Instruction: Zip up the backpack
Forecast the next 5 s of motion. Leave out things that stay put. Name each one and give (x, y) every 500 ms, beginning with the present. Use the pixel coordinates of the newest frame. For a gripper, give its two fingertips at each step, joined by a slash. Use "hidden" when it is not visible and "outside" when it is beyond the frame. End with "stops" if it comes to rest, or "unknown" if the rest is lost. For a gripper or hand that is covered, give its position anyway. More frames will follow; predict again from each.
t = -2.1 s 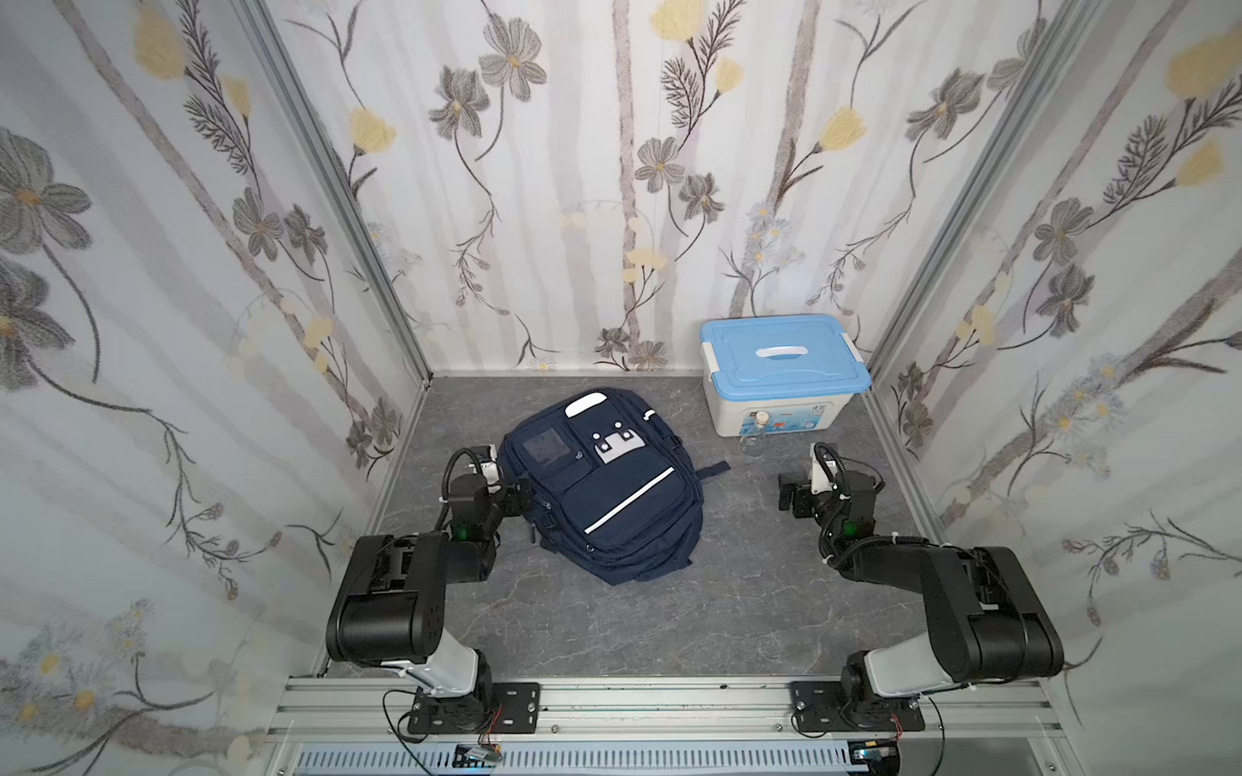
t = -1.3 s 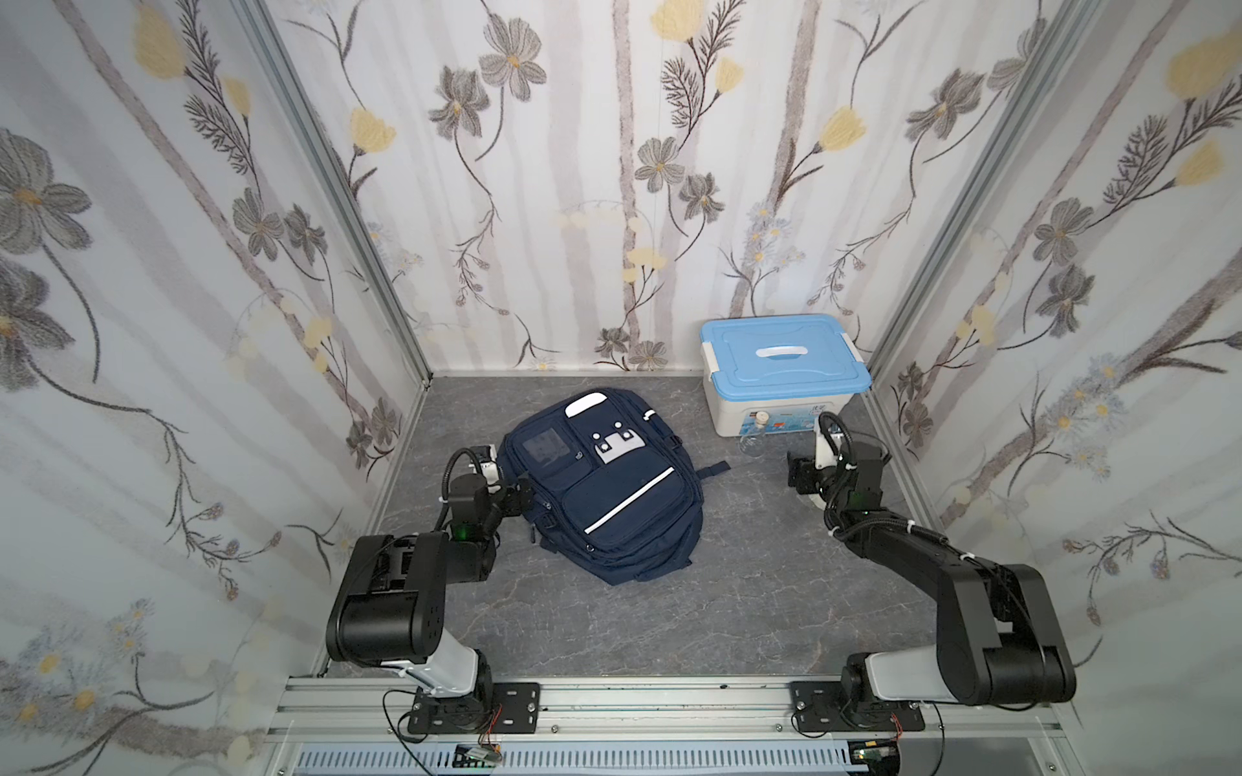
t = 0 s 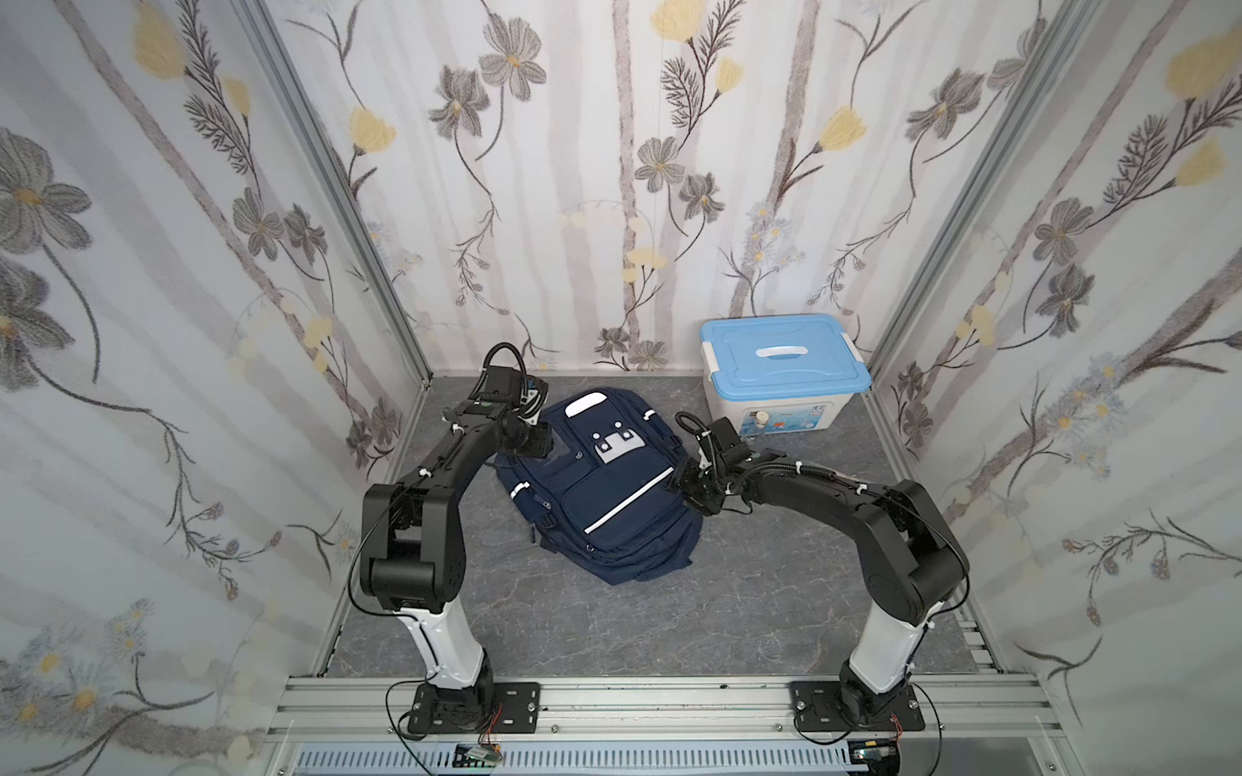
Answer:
navy blue backpack: (603, 485) (610, 481) (613, 481) (613, 483) (613, 483) (613, 483) (613, 483) (618, 485) (624, 486) stops
robot's left gripper: (540, 444)/(555, 446) (537, 473)/(551, 474) (546, 495)/(554, 495) (527, 509)/(551, 492) (537, 485)/(542, 470) (536, 492)/(543, 475) (548, 511)/(553, 499) (558, 510)/(562, 501) (583, 523)/(588, 513) (572, 521)/(577, 510) (577, 505)/(578, 504)
robot's right gripper: (664, 487)/(682, 501) (670, 492)/(683, 502) (681, 473)/(694, 482) (678, 451)/(692, 461) (635, 499)/(660, 504) (567, 485)/(588, 494) (590, 507)/(611, 514) (605, 512)/(627, 518) (620, 502)/(642, 509) (594, 539)/(613, 534) (585, 527)/(596, 509)

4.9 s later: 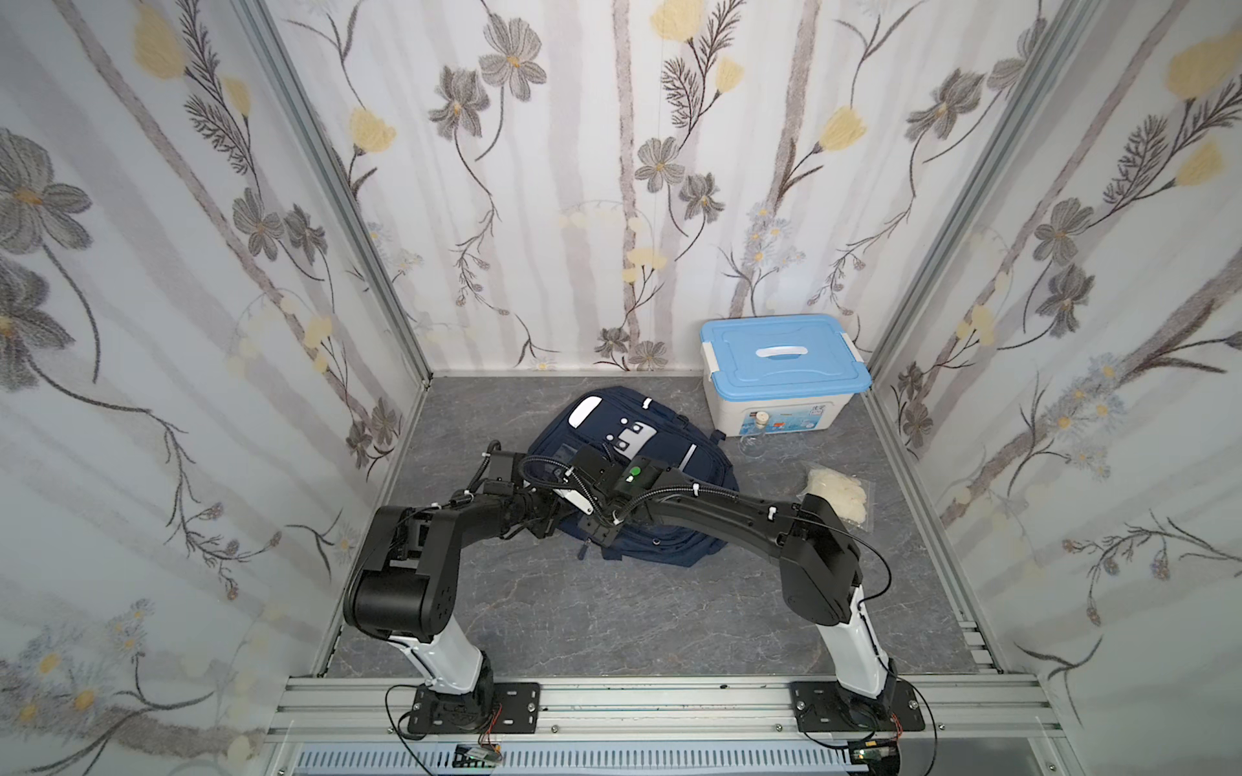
navy blue backpack: (631, 479) (629, 479) (627, 477) (627, 477) (627, 476) (627, 471) (626, 465) stops
robot's left gripper: (576, 507)/(577, 505) (576, 505)/(577, 504) (574, 505)/(574, 504) (555, 507)/(567, 476) (536, 506)/(548, 477) (544, 492)/(547, 485) stops
robot's right gripper: (591, 527)/(603, 510) (582, 525)/(590, 508) (576, 522)/(581, 510) (565, 511)/(576, 491) (578, 511)/(592, 492) (575, 522)/(587, 504) (578, 509)/(583, 500) (582, 504)/(596, 486) (587, 496)/(598, 482) (589, 496)/(590, 494) (591, 502)/(592, 501)

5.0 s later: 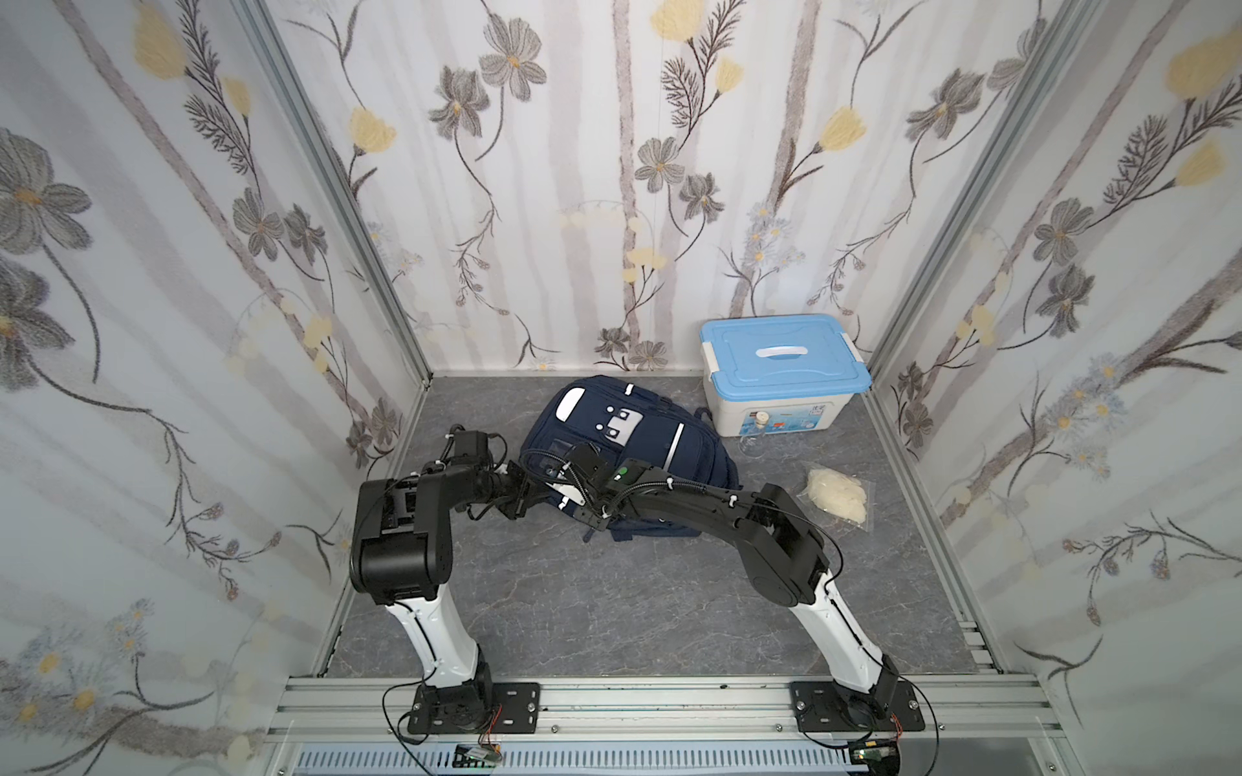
navy blue backpack: (627, 460) (625, 465) (614, 469) (605, 476) (600, 481) (602, 481) (571, 473) (554, 467) (548, 460) stops
robot's left gripper: (550, 490)/(551, 488) (545, 486)/(546, 484) (525, 477)/(528, 468) (528, 486)/(539, 456) (558, 503)/(563, 480) (568, 502)/(568, 499) (542, 499)/(543, 496) (524, 490)/(525, 487) stops
robot's right gripper: (591, 502)/(592, 500) (598, 509)/(599, 507) (610, 518)/(611, 516) (572, 515)/(573, 513) (565, 520)/(566, 519) (568, 521)/(568, 520) (582, 529)/(583, 527) (614, 507)/(615, 506) (631, 491)/(632, 490) (630, 485)/(631, 484) (645, 478)/(652, 470)

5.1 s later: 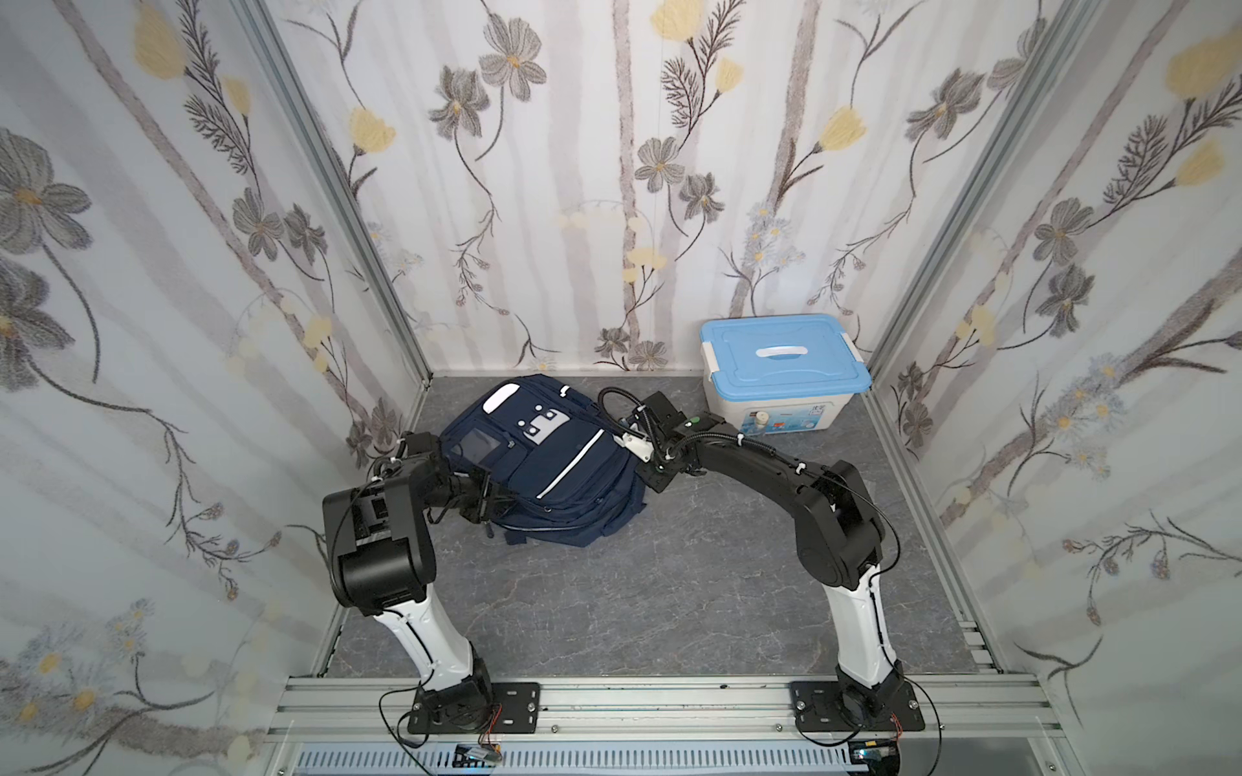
robot's left gripper: (520, 494)/(521, 491) (523, 489)/(524, 484) (536, 509)/(551, 466) (590, 505)/(594, 483) (592, 513)/(597, 491) (590, 514)/(595, 492) (587, 512)/(592, 492) (595, 517)/(600, 495) (591, 528)/(597, 503) (592, 519)/(597, 495) (593, 517)/(597, 492)
robot's right gripper: (644, 478)/(653, 468) (599, 472)/(627, 457) (602, 493)/(624, 488) (606, 488)/(628, 484) (616, 478)/(639, 475) stops

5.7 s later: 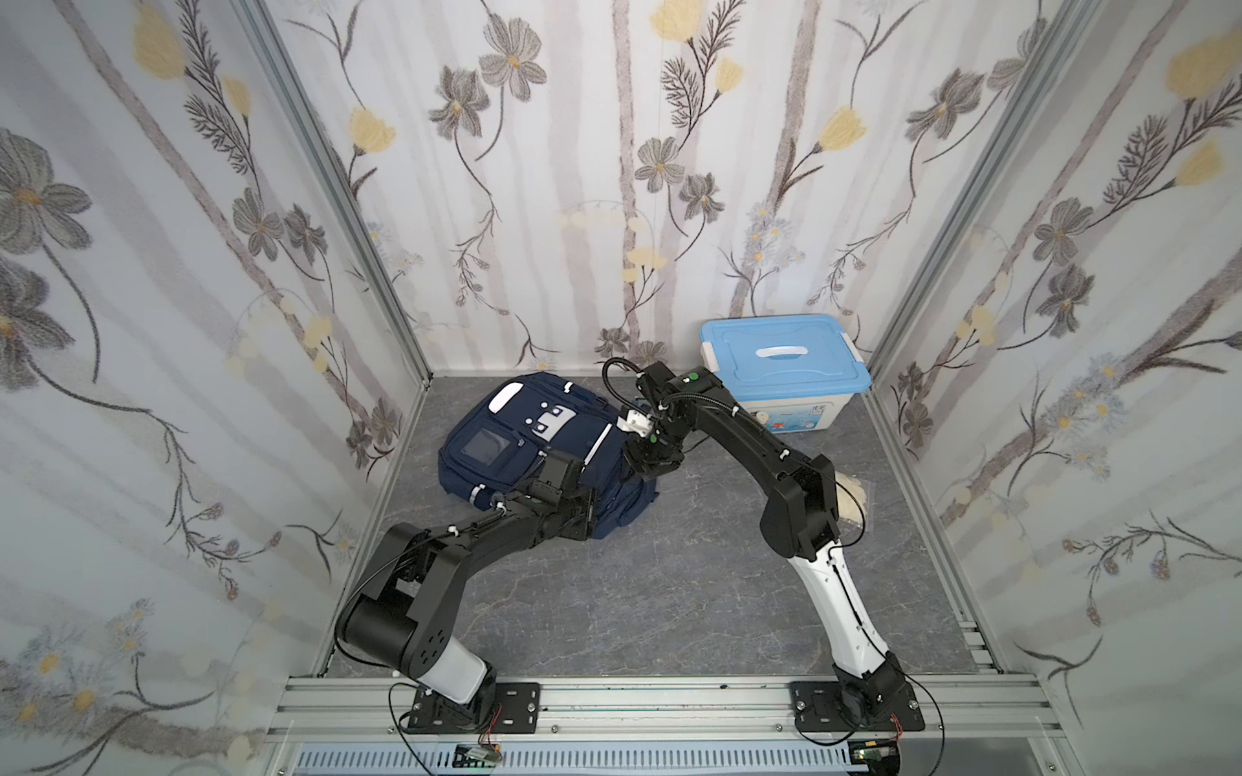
robot's left gripper: (595, 520)/(599, 498) (602, 499)/(603, 497) (594, 492)/(595, 490) (591, 483)/(592, 482) (590, 483)/(590, 482) (590, 481)/(590, 480) (586, 480)/(586, 479) (591, 481)/(592, 480) (591, 483)/(592, 482) (595, 475)/(596, 474) (597, 473)/(597, 472)
robot's right gripper: (621, 480)/(643, 478) (615, 489)/(637, 486) (614, 483)/(635, 479) (600, 483)/(620, 482) (598, 486)/(617, 487) (600, 491)/(618, 491) (600, 480)/(619, 484) (593, 476)/(611, 479) (599, 483)/(613, 485) stops

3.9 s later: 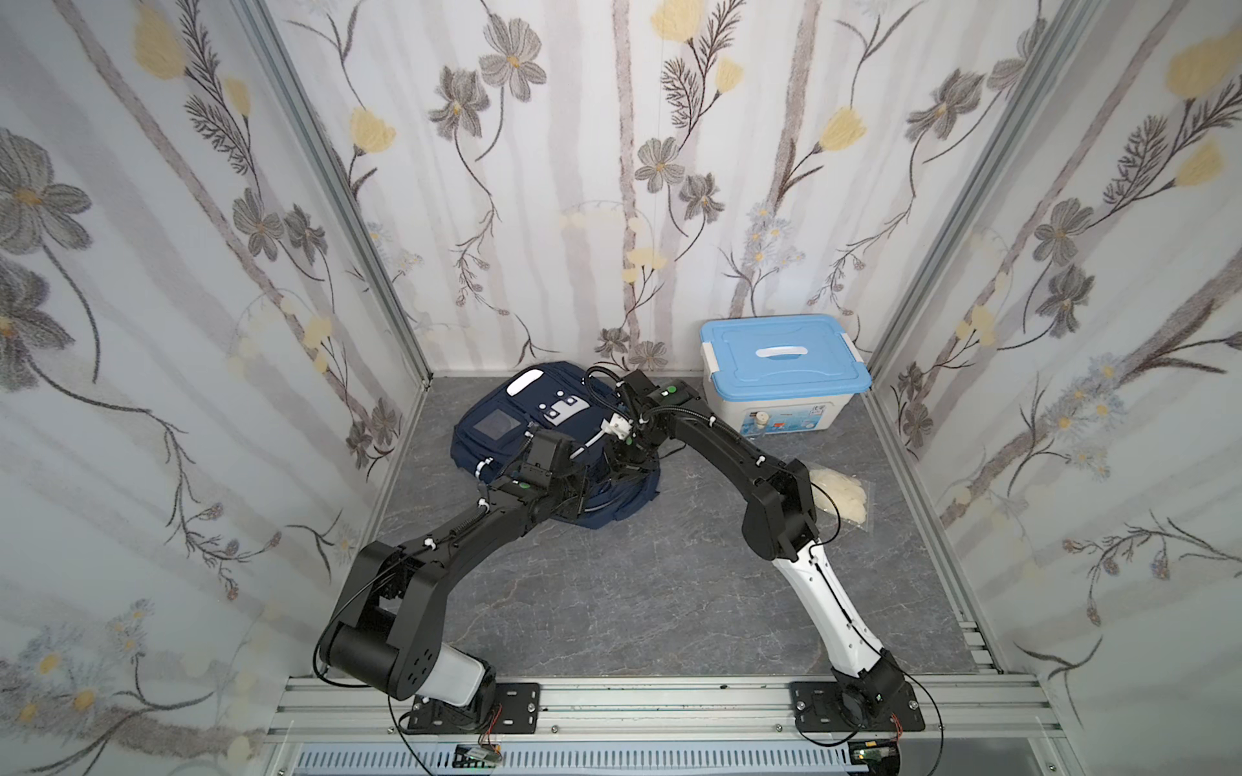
robot's right gripper: (598, 480)/(612, 483) (602, 487)/(619, 488) (604, 482)/(621, 485) (614, 477)/(625, 479) (621, 477)/(623, 477) (626, 485)/(628, 485) (636, 480)/(655, 479) (617, 472)/(635, 471) (623, 464)/(641, 457) (614, 465)/(631, 471) (624, 469)/(639, 476)

